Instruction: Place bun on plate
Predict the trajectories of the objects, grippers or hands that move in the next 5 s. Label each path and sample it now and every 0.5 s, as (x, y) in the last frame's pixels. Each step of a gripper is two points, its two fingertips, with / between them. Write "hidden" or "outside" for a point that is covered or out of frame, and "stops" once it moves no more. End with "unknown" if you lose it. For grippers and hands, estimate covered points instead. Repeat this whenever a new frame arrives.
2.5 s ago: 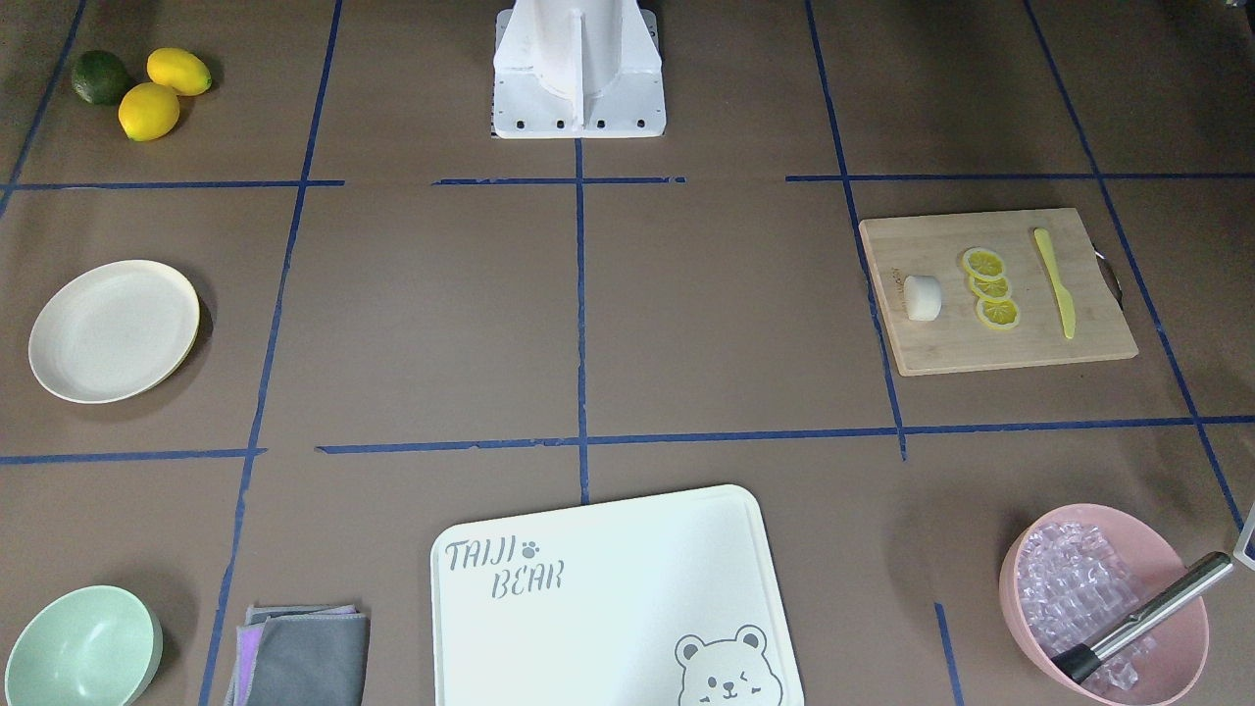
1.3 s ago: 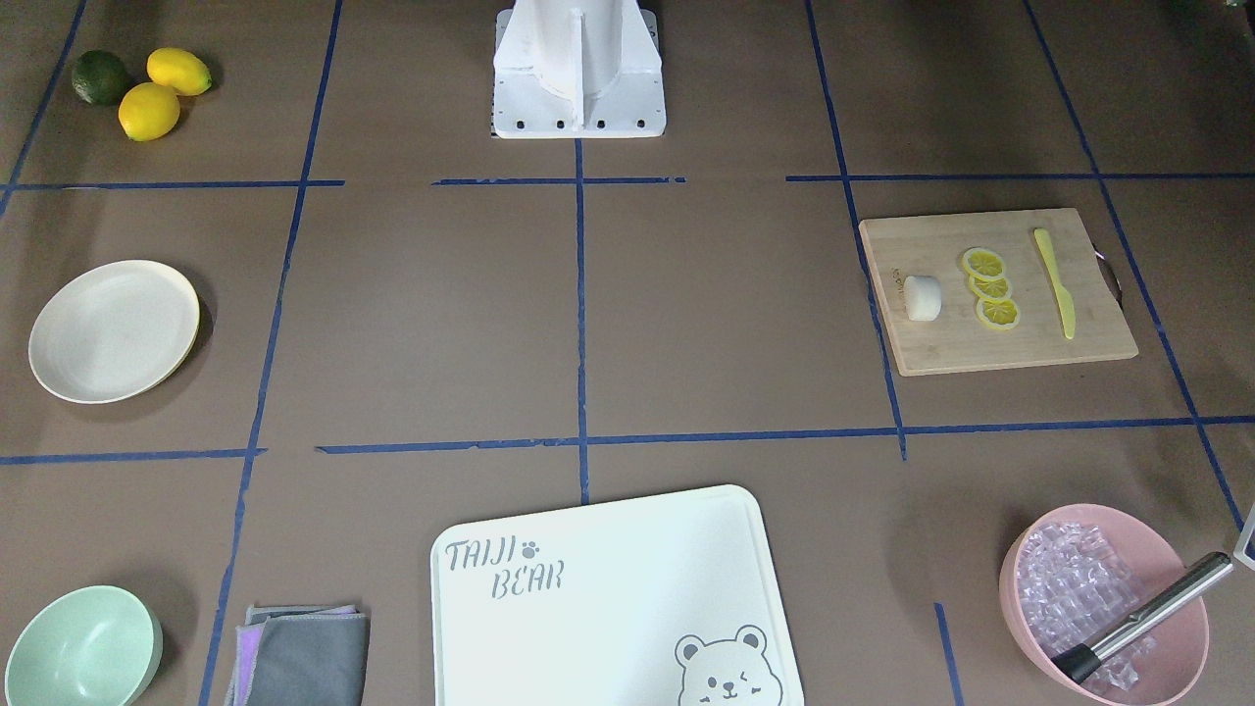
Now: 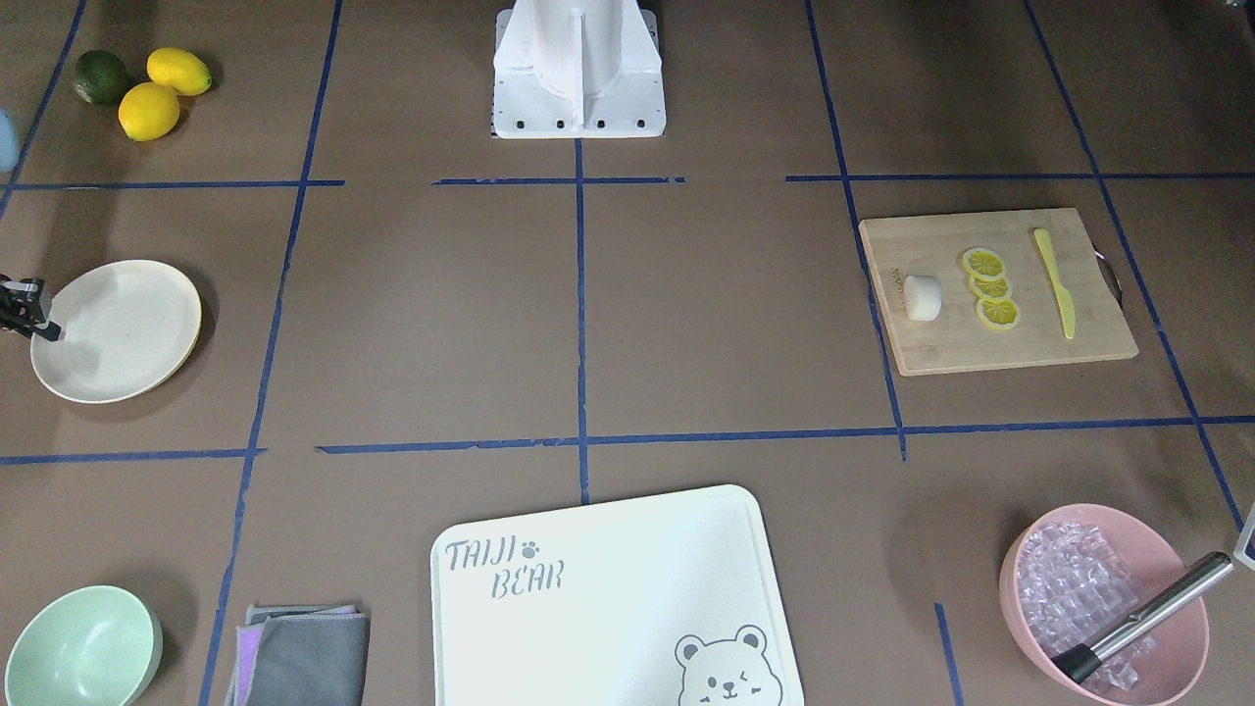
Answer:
round white plate: (116, 331) (179, 342) (297, 349) (470, 347) (569, 326) (586, 320) stops
robot's left gripper: outside outside outside outside outside outside outside outside outside outside (1184, 305)/(1114, 290)
robot's right gripper: (61, 337)/(48, 339) (99, 350)/(94, 351) (218, 367)/(214, 369) (399, 361)/(396, 362) (501, 334)/(497, 335) (529, 319)/(507, 325) (458, 333)/(386, 338) (182, 387)/(79, 404) outside outside outside

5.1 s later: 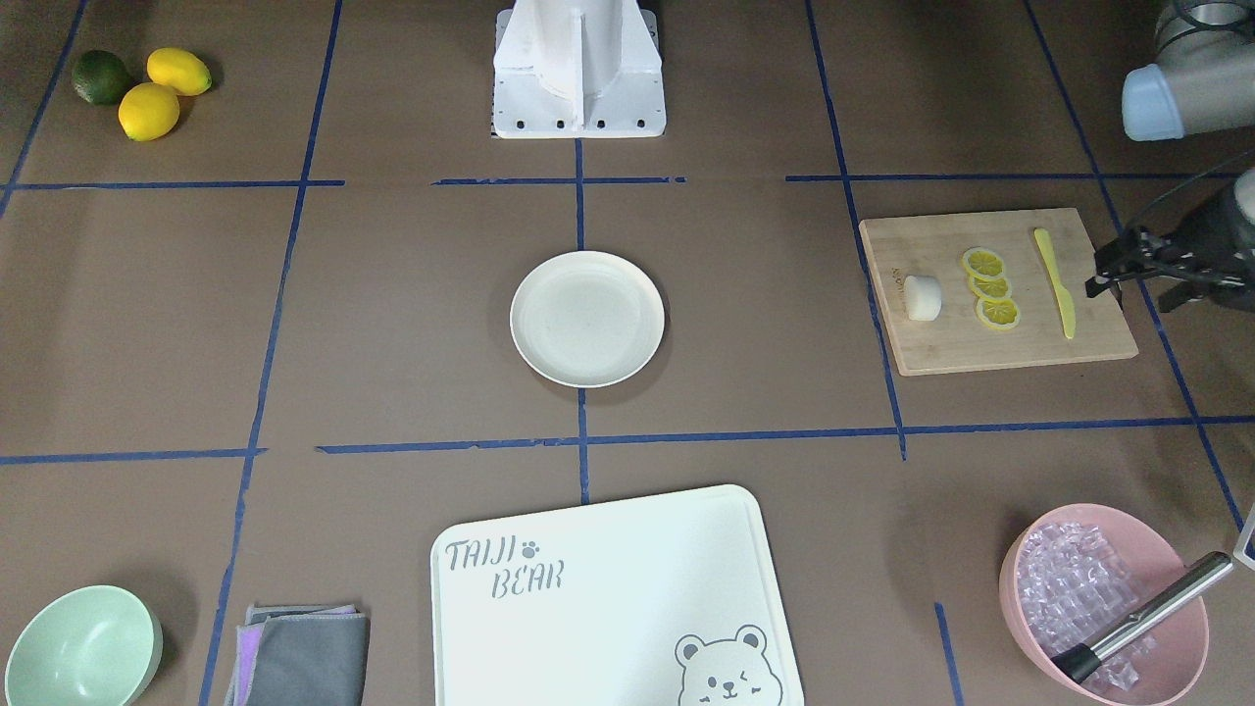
small white bun: (922, 296) (923, 297) (924, 297) (913, 299) (806, 303) (699, 307) (613, 310) (602, 312) stops
robot's left gripper: (1162, 306)/(1094, 292) (1004, 303)/(941, 293) (952, 296)/(893, 289) (937, 299)/(901, 296) (876, 301)/(861, 301) (720, 288)/(703, 289) (617, 308)/(596, 310) (617, 302)/(572, 307) (669, 288)/(603, 289) (918, 249)/(841, 236) (1233, 242)/(1151, 218)

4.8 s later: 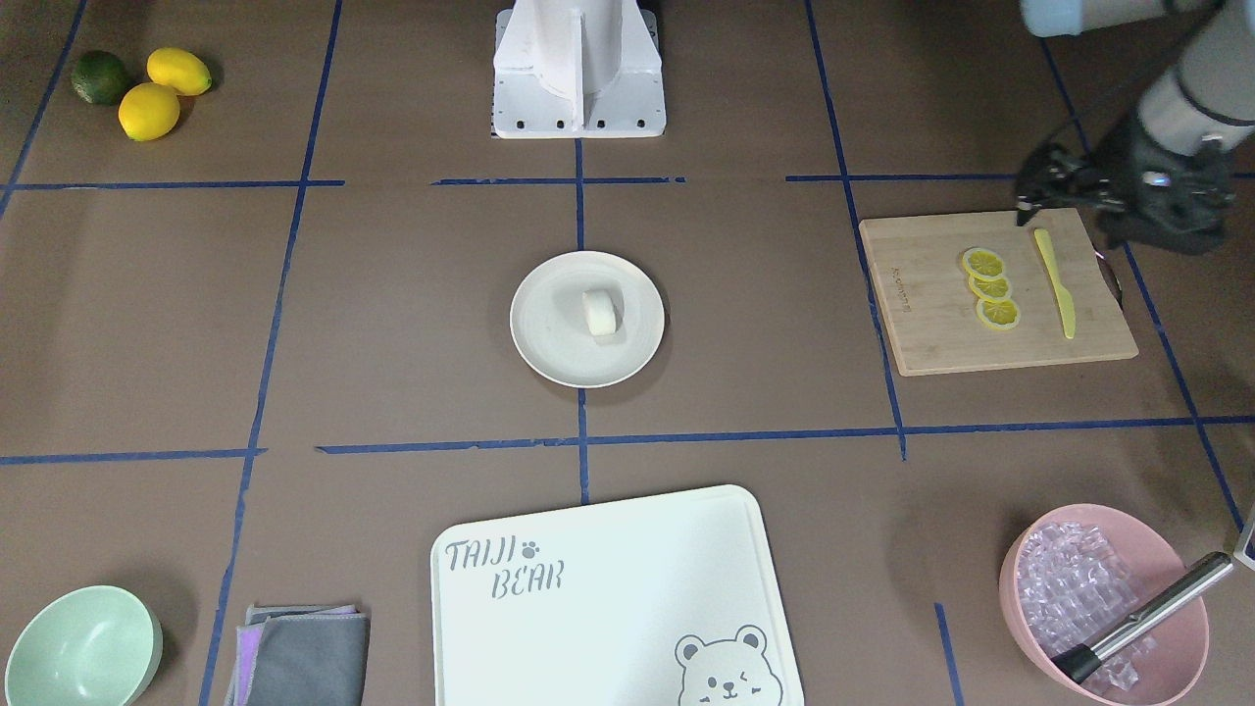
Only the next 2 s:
robot's left gripper: (1087, 243)/(1005, 223) outside/(1250, 219) outside outside outside

